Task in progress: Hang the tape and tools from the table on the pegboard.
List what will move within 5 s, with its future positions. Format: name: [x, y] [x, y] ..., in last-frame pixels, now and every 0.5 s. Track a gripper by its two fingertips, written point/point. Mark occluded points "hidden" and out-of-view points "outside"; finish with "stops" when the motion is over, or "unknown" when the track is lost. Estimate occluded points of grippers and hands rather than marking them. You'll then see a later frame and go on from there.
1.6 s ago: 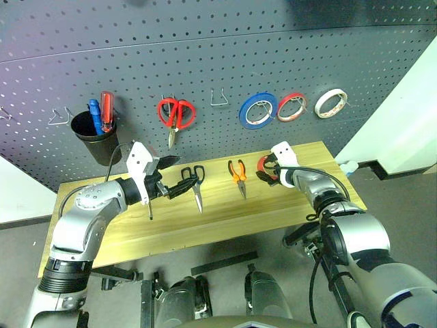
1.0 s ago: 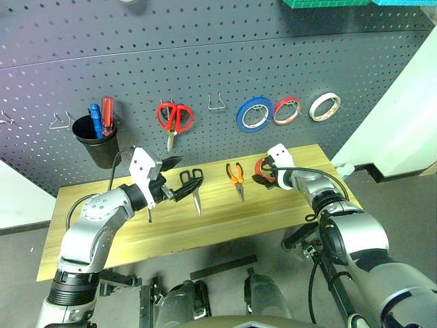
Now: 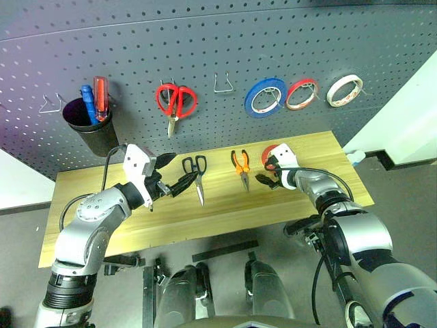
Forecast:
orange-red tape roll: [279, 159] [279, 156] [280, 154] [282, 153] [286, 153] [286, 151] [285, 151] [286, 152] [289, 157] [292, 167] [292, 168]
orange-handled pliers: [242, 169] [242, 167] [243, 165] [244, 163] [247, 162] [247, 161] [246, 160] [246, 160] [250, 161] stops
black-handled scissors: [197, 176] [196, 174] [196, 172] [197, 170] [200, 169] [199, 167] [198, 167] [199, 167] [201, 167] stops
left gripper: [177, 154]/[199, 172] [173, 151]/[196, 168] [169, 149]/[193, 165] [165, 148]/[191, 163] [164, 148]/[189, 163] [166, 150]/[192, 164] [165, 151]/[191, 165] [165, 150]/[191, 164] [166, 150]/[192, 163] [170, 150]/[195, 164] [171, 154]/[195, 170]
right gripper: [255, 176]/[272, 159] [257, 172]/[275, 155] [259, 168]/[277, 152] [258, 165]/[277, 149] [258, 162]/[279, 148] [264, 161]/[281, 150] [272, 161]/[279, 155] [273, 162]/[279, 156] [277, 169]/[283, 163] [278, 181]/[287, 173] [270, 185]/[289, 171]

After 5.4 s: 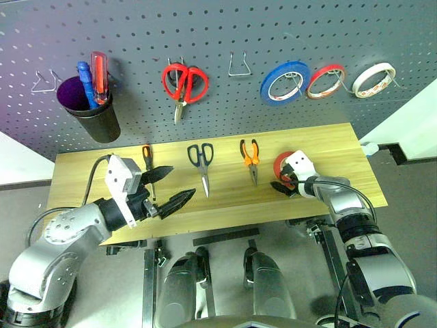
orange-red tape roll: [292, 168] [290, 168] [291, 165] [297, 159] [304, 154] [315, 139] [324, 121] [317, 105] [301, 100] [297, 98] [304, 98]
orange-handled pliers: [251, 161] [251, 161] [250, 161] [247, 160] [244, 159] [239, 160] [233, 162] [230, 164] [231, 164] [233, 165] [237, 165]
black-handled scissors: [203, 166] [203, 166] [202, 166] [198, 167] [195, 167] [192, 169] [186, 173] [185, 175] [185, 175] [188, 174] [192, 174]
left gripper: [174, 167]/[196, 189] [174, 173]/[194, 198] [173, 170]/[193, 195] [175, 158]/[194, 182] [176, 147]/[196, 170] [182, 141]/[200, 164] [186, 139]/[203, 163] [187, 138]/[206, 162] [186, 139]/[205, 163] stops
right gripper: [270, 182]/[287, 167] [273, 180]/[285, 169] [278, 174]/[284, 169] [285, 165]/[290, 162] [291, 155]/[295, 154] [300, 140]/[306, 140] [308, 124]/[316, 123] [300, 109]/[309, 108] [284, 105]/[293, 104] [274, 107]/[287, 103] [270, 118]/[289, 110]

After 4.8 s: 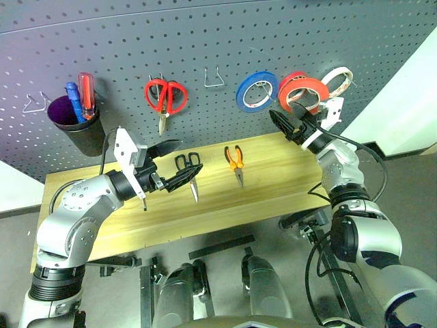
orange-red tape roll: [303, 96] [306, 100] [313, 103] [321, 105] [330, 102] [334, 100] stops
orange-handled pliers: [236, 165] [239, 166] [243, 167] [248, 167] [252, 166] stops
black-handled scissors: [190, 174] [193, 174] [198, 173] [202, 172] [204, 169] stops
left gripper: [183, 141]/[203, 164] [185, 141]/[205, 165] [181, 148]/[201, 170] [174, 157]/[195, 178] [157, 156]/[180, 175] [154, 156]/[178, 173] [152, 156]/[178, 173] [151, 156]/[177, 174] [152, 158]/[177, 176] stops
right gripper: [269, 110]/[290, 102] [271, 131]/[288, 122] [260, 151]/[278, 141] [245, 172]/[266, 159] [240, 171]/[260, 157] [234, 162]/[254, 147] [237, 158]/[255, 145] [240, 160]/[258, 150] [239, 161]/[258, 151] [239, 162]/[257, 153] [243, 163]/[254, 157]

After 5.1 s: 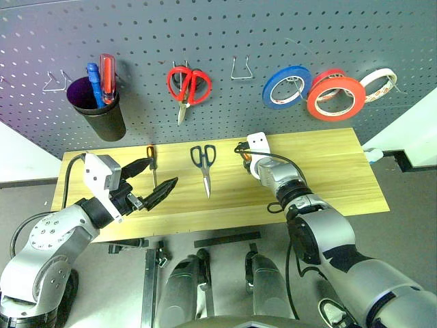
orange-red tape roll: [336, 99] [336, 99] [337, 99] [335, 99] [333, 100] [328, 103] [324, 108] [319, 110] [316, 109] stops
orange-handled pliers: [253, 163] [252, 162] [250, 160] [253, 151] [253, 125] [255, 88] [247, 64] [244, 48] [245, 41] [238, 40] [235, 36]
left gripper: [153, 159]/[178, 178] [153, 156]/[178, 174] [152, 152]/[177, 171] [153, 147]/[178, 167] [157, 145]/[180, 166] [158, 140]/[181, 160] [158, 138]/[183, 158] [158, 139]/[183, 159] [157, 141]/[182, 161] [157, 144]/[182, 164] [154, 147]/[179, 167]
right gripper: [244, 163]/[253, 159] [244, 163]/[253, 159] [243, 163]/[254, 160] [247, 154]/[259, 150] [247, 130]/[260, 126] [247, 96]/[261, 91] [237, 72]/[255, 67] [232, 54]/[251, 51] [233, 46]/[252, 45] [225, 47]/[246, 45] [222, 42]/[244, 40]

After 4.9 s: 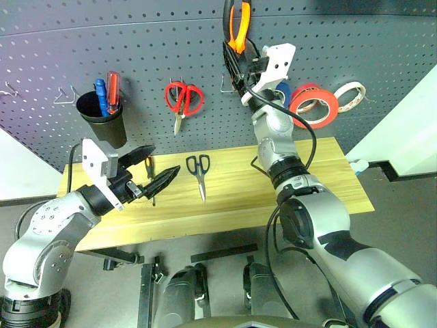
orange-red tape roll: [313, 109] [319, 110] [323, 111] [325, 110] [325, 109] [326, 107] [327, 105] [328, 105] [329, 103] [329, 103] [333, 104]
orange-handled pliers: [236, 36] [231, 39] [232, 35] [236, 27] [236, 32] [236, 54] [240, 67] [241, 67] [241, 65] [241, 65] [245, 65]
left gripper: [156, 146]/[180, 166] [147, 149]/[173, 169] [142, 152]/[169, 171] [143, 153]/[170, 172] [142, 155]/[169, 175] [141, 156]/[168, 176] [141, 156]/[167, 176] [141, 156]/[168, 175] [145, 155]/[172, 174] stops
right gripper: [223, 42]/[245, 40] [219, 45]/[242, 42] [219, 41]/[243, 38] [223, 33]/[248, 30] [224, 38]/[248, 35] [226, 59]/[249, 54] [222, 68]/[257, 60] [223, 53]/[262, 41] [234, 10]/[288, 7] [220, 82]/[263, 71] [218, 153]/[242, 133]

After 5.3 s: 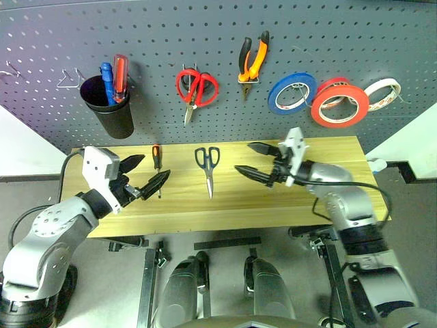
orange-red tape roll: [340, 106] [341, 106] [341, 105] [341, 105] [335, 103] [331, 102] [331, 102] [329, 100] stops
orange-handled pliers: [251, 65] [253, 65] [254, 64] [255, 64] [248, 63] [244, 63] [243, 63] [241, 62] [237, 61] stops
black-handled scissors: [208, 169] [209, 168] [210, 168] [211, 167] [207, 168] [204, 168] [204, 168] [202, 167] [200, 168] [198, 170] [196, 172]
left gripper: [145, 155]/[171, 170] [160, 158]/[185, 169] [175, 162]/[201, 170] [190, 166]/[216, 172] [193, 164]/[216, 169] [194, 164]/[212, 167] [197, 165]/[209, 167] [198, 165]/[205, 166] [197, 167]/[203, 169] [194, 170]/[200, 172] [192, 172]/[198, 174]
right gripper: [234, 167]/[247, 144] [254, 165]/[263, 142] [263, 159]/[272, 135] [272, 152]/[281, 128] [273, 151]/[283, 129] [274, 151]/[286, 129] [276, 153]/[288, 130] [276, 152]/[289, 130] [276, 155]/[287, 133] [284, 163]/[289, 137] [293, 172]/[292, 142]

